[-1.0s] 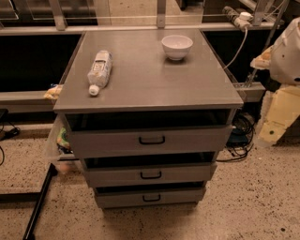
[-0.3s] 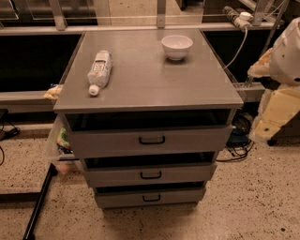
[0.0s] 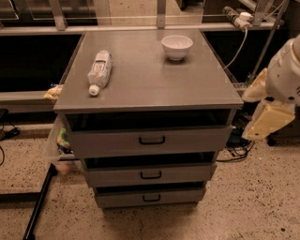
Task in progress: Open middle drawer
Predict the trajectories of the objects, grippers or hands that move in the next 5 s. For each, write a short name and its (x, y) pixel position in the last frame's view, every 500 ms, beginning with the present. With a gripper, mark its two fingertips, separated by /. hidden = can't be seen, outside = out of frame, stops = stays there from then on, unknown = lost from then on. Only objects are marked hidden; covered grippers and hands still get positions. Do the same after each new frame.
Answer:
robot gripper: (243, 98)/(244, 136) (226, 137)/(227, 148) (215, 157)/(216, 162) (215, 159)/(216, 164) (207, 166)/(208, 171) (198, 173)/(199, 178) (196, 179)/(196, 184) (193, 185)/(194, 190) (192, 188)/(192, 193) (190, 179)/(189, 202) (190, 164)/(188, 214)

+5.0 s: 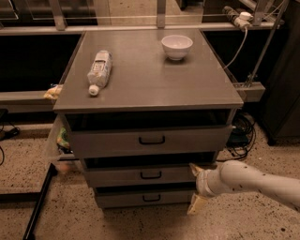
gray drawer with black handle: (150, 173) (150, 173) (150, 173) (150, 173) (150, 173) (150, 173) (150, 173) (150, 174) (150, 177) (150, 182) (150, 187)
robot gripper: (190, 164)/(188, 214) (185, 163)/(184, 212) (181, 161)/(181, 209) (178, 158)/(180, 205) (178, 158)/(180, 204) (178, 158)/(180, 204) (178, 159)/(181, 205) (179, 162)/(183, 209) (180, 167)/(186, 215) (182, 175)/(191, 222) (187, 185)/(198, 233)

